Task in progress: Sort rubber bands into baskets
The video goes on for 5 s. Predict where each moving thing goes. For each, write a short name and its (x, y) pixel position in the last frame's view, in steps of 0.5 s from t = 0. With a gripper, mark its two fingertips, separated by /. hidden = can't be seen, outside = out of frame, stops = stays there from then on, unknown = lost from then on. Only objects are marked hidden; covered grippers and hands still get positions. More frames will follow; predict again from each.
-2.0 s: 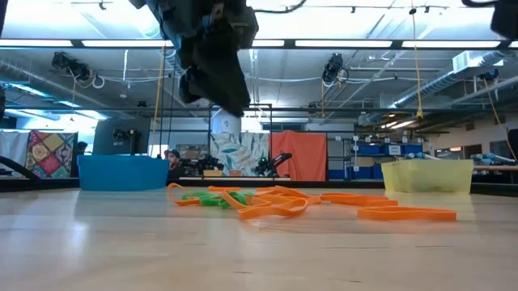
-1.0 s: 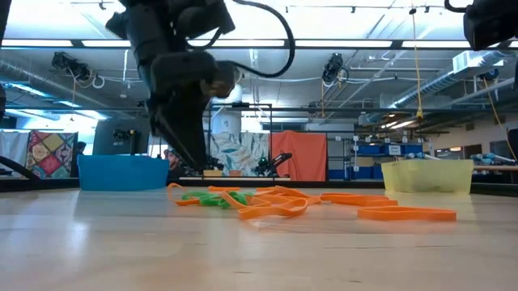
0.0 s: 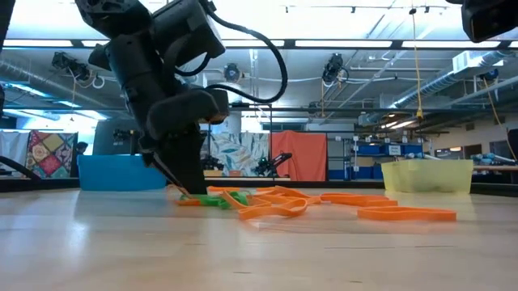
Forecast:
green rubber band: (202, 196) (223, 109) (257, 55) (277, 22) (278, 17) (307, 156) (306, 202) (304, 205) (304, 205) (336, 186) (445, 124)
robot's left gripper: (192, 218)/(195, 219) (221, 116)/(221, 116) (270, 46)/(270, 46) (278, 33)/(278, 33) (279, 29)/(279, 29) (282, 18)/outside (277, 28)/(281, 6) (262, 66)/(269, 49) (259, 72)/(266, 55) (256, 76)/(264, 59) (218, 119)/(225, 107)
robot's right gripper: outside outside/(508, 47) outside/(359, 40) outside/(277, 30) outside outside outside/(380, 3) (345, 143)/(338, 153) (336, 194)/(319, 198) (336, 221)/(334, 220) (441, 111)/(441, 112)

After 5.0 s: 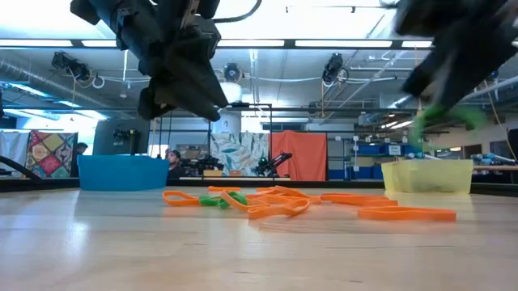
green rubber band: (224, 200) (224, 200) (224, 200) (225, 200) (226, 200) (226, 199) (226, 199) (227, 199) (235, 183) (256, 106) (277, 38)
robot's left gripper: (218, 119)/(225, 107) (219, 106)/(220, 92) (196, 127)/(191, 118) (203, 196)/(200, 199) (208, 208)/(205, 213) (201, 205)/(201, 205) (210, 183)/(210, 184) (229, 187)/(224, 195) (215, 216)/(215, 217) (216, 140)/(217, 139) (275, 23)/(275, 23)
robot's right gripper: (441, 111)/(441, 112) outside outside outside outside outside outside outside outside outside (435, 19)/(438, 56)

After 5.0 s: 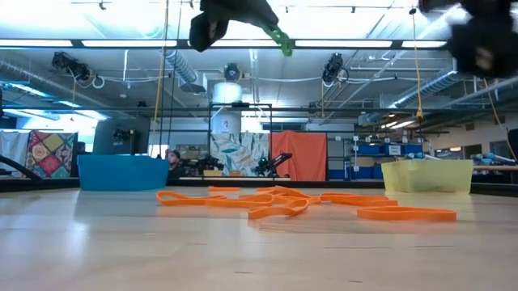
green rubber band: (277, 38) hidden hidden hidden (355, 25) hidden hidden hidden hidden hidden hidden
robot's left gripper: (275, 23)/(275, 23) outside outside outside (300, 12)/(306, 1) (279, 49)/(288, 34) (287, 46)/(295, 27) (256, 58)/(262, 39) (236, 99)/(239, 92) (213, 181)/(217, 181) (214, 195)/(217, 195)
robot's right gripper: (435, 19)/(438, 56) outside outside outside/(313, 13) (339, 40)/(339, 40) outside outside outside (455, 61)/(470, 87) (338, 2)/(339, 26) (323, 52)/(328, 68)

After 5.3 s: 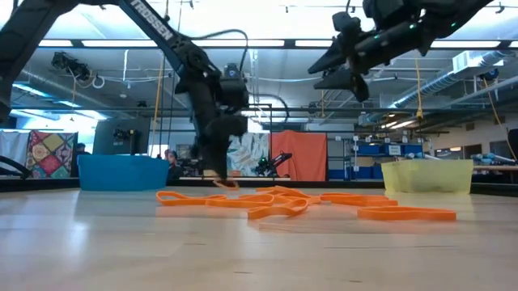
orange rubber band: (227, 185) (198, 146) (162, 145) hidden hidden hidden hidden hidden hidden hidden hidden
robot's left gripper: (223, 179)/(223, 179) (199, 129)/(199, 129) (154, 139)/(154, 139) (139, 148)/(141, 147) (135, 148)/(140, 148) (133, 147)/(138, 148) (135, 147)/(141, 148) (134, 147)/(140, 148) (133, 147)/(139, 147) (133, 147)/(138, 147) (128, 145)/(134, 145)
robot's right gripper: (308, 72)/(314, 87) (284, 104)/(290, 119) (260, 157)/(269, 164) (271, 178)/(274, 179) (279, 188)/(277, 186) (284, 183)/(283, 182) (267, 183)/(263, 180) (264, 183)/(262, 181) (249, 174)/(256, 176) (255, 193)/(263, 196) (270, 181)/(277, 182)

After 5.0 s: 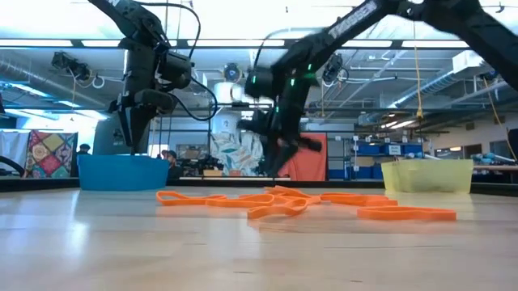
orange rubber band: (276, 190) (276, 189) (285, 190) (279, 145) (271, 93) (269, 70) (270, 62) (268, 59) (268, 58) (267, 56) (265, 52)
robot's left gripper: (129, 145)/(135, 145) (133, 146)/(139, 145) (146, 146)/(151, 145) (206, 127)/(210, 119) (246, 94)/(249, 82) (260, 69)/(261, 56) (261, 71)/(261, 59) (262, 68)/(262, 59) (261, 60)/(261, 59) (262, 63)/(261, 41) (260, 53)/(260, 51)
robot's right gripper: (268, 176)/(274, 177) (270, 189)/(275, 190) (293, 198)/(297, 197) (272, 158)/(272, 158) (262, 83)/(262, 83) (269, 61)/(269, 61) (268, 57)/(268, 57) (268, 56)/(268, 57) (268, 56)/(268, 57) (261, 50)/(261, 50) (258, 46)/(258, 47)

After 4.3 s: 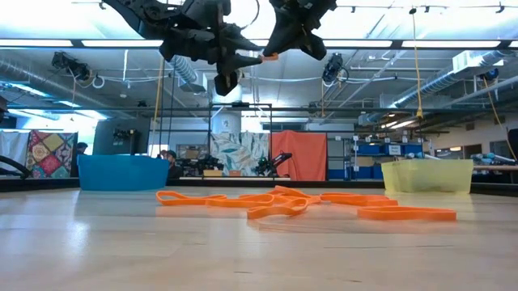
orange rubber band: (268, 57) (266, 54) (264, 51) (266, 50) (264, 49) (257, 47) (262, 50) (256, 46) (254, 40) (255, 44) (260, 49)
robot's left gripper: (261, 60)/(261, 49) (261, 63)/(261, 44) (260, 50)/(260, 50) (260, 39)/(256, 21) (264, 51)/(261, 28) (262, 40)/(262, 38) (247, 29)/(243, 19) (254, 38)/(251, 29) (249, 49)/(248, 44) (254, 47)/(248, 26) (252, 65)/(249, 39)
robot's right gripper: (266, 55)/(267, 55) (258, 47)/(259, 48) (258, 46)/(258, 47) (260, 46)/(260, 46) (259, 45)/(259, 45) (259, 45)/(259, 45) (259, 49)/(259, 49) (254, 45)/(254, 45) (254, 45)/(255, 46) (255, 48)/(256, 48) (259, 53)/(259, 53)

